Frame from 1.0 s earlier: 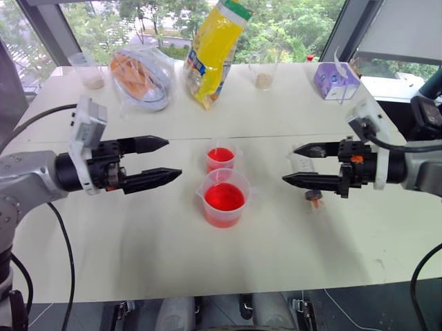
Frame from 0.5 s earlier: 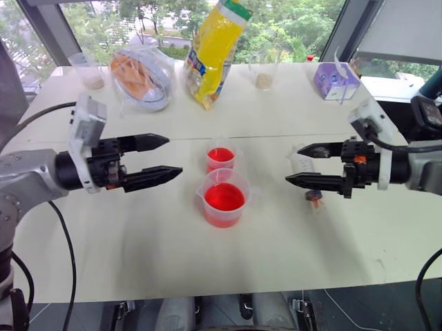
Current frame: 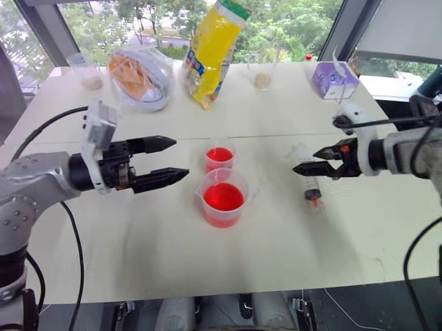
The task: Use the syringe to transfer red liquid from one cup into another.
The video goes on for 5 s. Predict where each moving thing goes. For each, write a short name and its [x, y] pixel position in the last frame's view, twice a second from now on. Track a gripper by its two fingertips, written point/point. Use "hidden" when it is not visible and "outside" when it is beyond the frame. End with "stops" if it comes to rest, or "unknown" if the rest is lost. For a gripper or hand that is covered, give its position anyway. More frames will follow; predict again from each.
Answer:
large clear syringe: [306, 175] [303, 161] [300, 147] [278, 122] [250, 147] [222, 172] [223, 171] [224, 170] [224, 168] [223, 159] [226, 139]
left gripper: [177, 142]/[190, 171] [178, 140]/[191, 169] [179, 138]/[193, 168] [182, 131]/[195, 160] [195, 131]/[205, 163] [209, 132]/[216, 165] [214, 134]/[221, 157] [218, 134]/[222, 147] [221, 132]/[223, 137] [209, 129]/[216, 148] [184, 113]/[195, 139]
right gripper: [292, 169]/[312, 155] [287, 154]/[303, 144] [282, 140]/[294, 133] [259, 113]/[273, 105] [233, 141]/[249, 129] [208, 170]/[226, 152] [209, 171]/[227, 153] [209, 171]/[227, 153] [209, 170]/[227, 153] [208, 163]/[227, 146] [210, 144]/[231, 130]

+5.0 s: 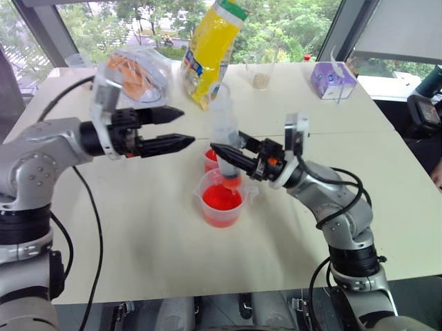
large clear syringe: [226, 139] [228, 74] [220, 102] [219, 105] [217, 108] [216, 112] [219, 103] [224, 87] [273, 113] [302, 160] [307, 174]
left gripper: [184, 113]/[195, 139] [173, 80]/[189, 102] [199, 32]/[220, 51] [207, 43]/[220, 55] [216, 54]/[220, 59] [216, 64]/[220, 68] [205, 60]/[214, 70] [186, 51]/[206, 72] [180, 100]/[196, 124] [180, 126]/[196, 151] [179, 135]/[195, 162]
right gripper: [210, 144]/[231, 130] [211, 75]/[235, 65] [205, 102]/[225, 91] [204, 104]/[224, 93] [202, 106]/[222, 94] [201, 106]/[221, 94] [204, 96]/[225, 84] [209, 80]/[232, 68] [258, 104]/[272, 98] [285, 149]/[294, 146] [291, 155]/[306, 150]

